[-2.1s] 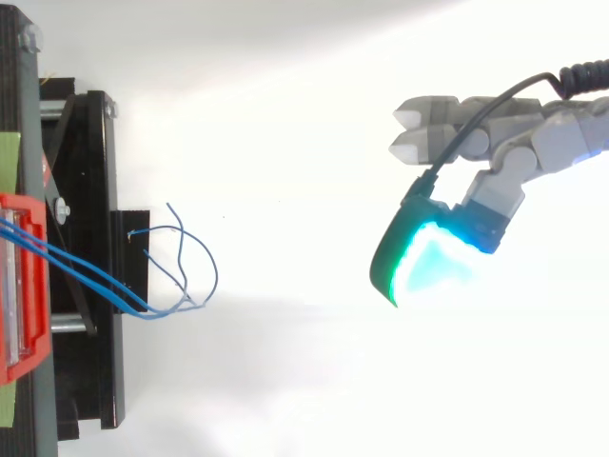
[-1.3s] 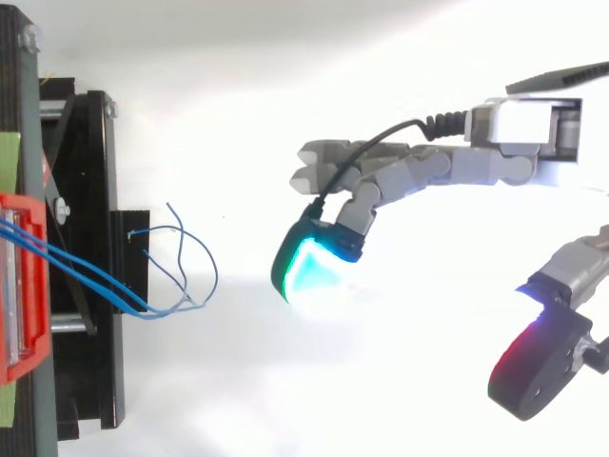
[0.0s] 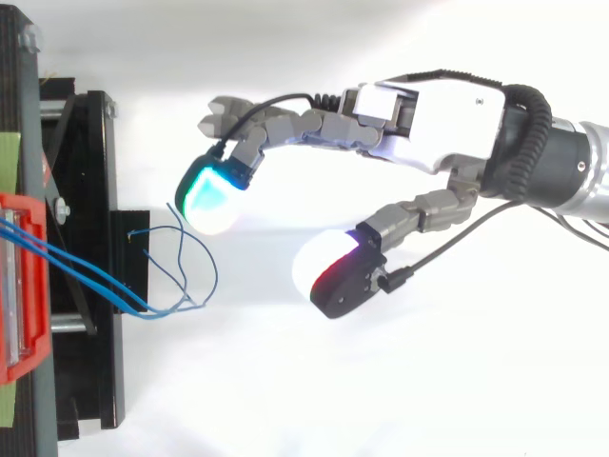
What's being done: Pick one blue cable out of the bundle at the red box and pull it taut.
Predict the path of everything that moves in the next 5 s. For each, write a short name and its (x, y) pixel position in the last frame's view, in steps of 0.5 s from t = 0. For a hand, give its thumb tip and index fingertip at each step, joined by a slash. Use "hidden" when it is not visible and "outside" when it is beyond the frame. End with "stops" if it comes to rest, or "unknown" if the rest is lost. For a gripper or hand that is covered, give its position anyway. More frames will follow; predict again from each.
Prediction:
blue cable with curved end: (143, 301) (143, 301) (143, 301) (143, 301) (144, 302) (147, 310) (152, 328) (150, 326) (153, 315) (165, 301) (183, 285)
blue cable with wavy end: (120, 303) (120, 303) (120, 303) (120, 303) (121, 304) (123, 312) (129, 333) (129, 336) (132, 325) (147, 311) (167, 295)
blue cable with bent end: (114, 298) (114, 298) (114, 298) (114, 298) (115, 299) (117, 305) (120, 325) (120, 327) (122, 314) (134, 300) (151, 285)
robot hand with glowing fingertips: (306, 279)/(209, 222) (289, 274)/(206, 208) (269, 289)/(202, 226) (254, 298)/(189, 243) (231, 328)/(167, 272) (210, 364)/(152, 315) (195, 371)/(151, 344) (190, 353)/(157, 349) (194, 343)/(163, 342) (215, 328)/(185, 327) (245, 307)/(217, 306)

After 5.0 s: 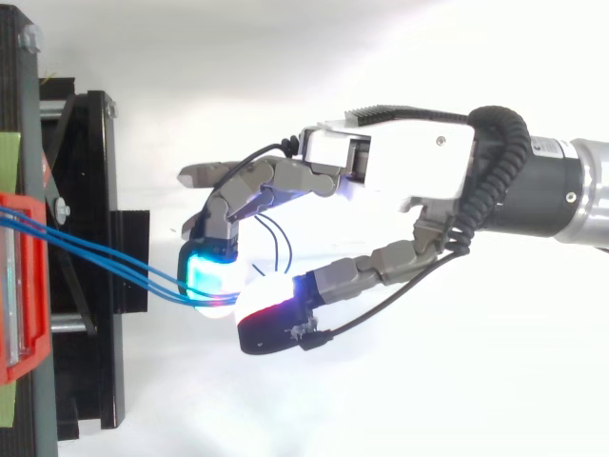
blue cable with curved end: (183, 285) (190, 268) (206, 268) (198, 255) (199, 259) (202, 262) (203, 261) (199, 257) (201, 262) (198, 259) (196, 256)
blue cable with wavy end: (167, 295) (179, 285) (188, 279) (189, 277) (193, 281) (194, 283) (192, 283) (185, 283) (173, 288) (112, 291) (117, 293)
blue cable with bent end: (151, 285) (162, 270) (172, 265) (173, 261) (174, 267) (174, 269) (173, 268) (171, 266) (157, 269) (102, 280) (105, 276)
robot hand with glowing fingertips: (245, 307)/(217, 306) (271, 310)/(238, 292) (274, 307)/(252, 282) (262, 287)/(250, 280) (266, 288)/(252, 278) (269, 293)/(254, 277) (273, 295)/(256, 276) (283, 300)/(258, 277) (285, 305)/(257, 277) (275, 296)/(258, 278) (273, 292)/(259, 278)

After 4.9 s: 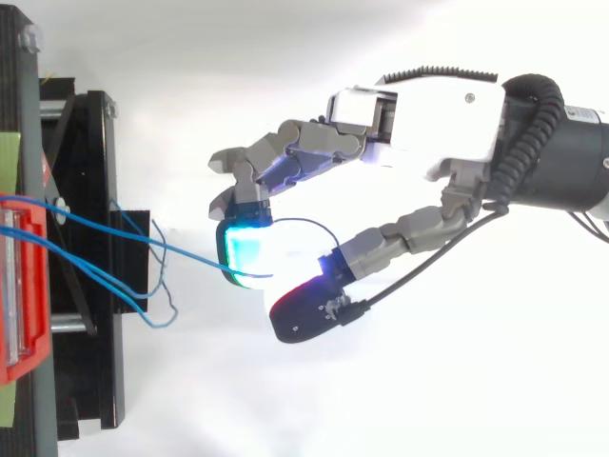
blue cable with curved end: (197, 257) (194, 251) (191, 245) (193, 243) (201, 244) (225, 221) (238, 203) stops
robot hand with glowing fingertips: (273, 293)/(259, 278) (270, 289)/(258, 278) (268, 285)/(257, 277) (270, 283)/(262, 276) (281, 281)/(275, 275) (319, 258)/(313, 254) (341, 244)/(332, 239) stops

